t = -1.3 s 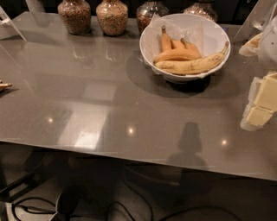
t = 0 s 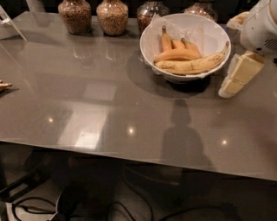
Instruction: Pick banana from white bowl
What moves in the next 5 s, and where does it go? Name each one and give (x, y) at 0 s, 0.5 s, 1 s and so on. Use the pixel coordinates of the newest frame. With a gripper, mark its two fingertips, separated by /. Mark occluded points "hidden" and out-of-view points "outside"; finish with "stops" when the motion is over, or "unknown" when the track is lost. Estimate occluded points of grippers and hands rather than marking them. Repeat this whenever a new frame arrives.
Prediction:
robot gripper: (223, 95)/(228, 25) (215, 80)/(223, 14) (214, 72)/(224, 6) (209, 58)/(216, 20) (206, 57)/(210, 34) (203, 64)/(206, 46) (200, 69)/(203, 48) (200, 72)/(201, 52) (198, 74)/(200, 54) (197, 74)/(198, 57) (196, 71)/(196, 55)

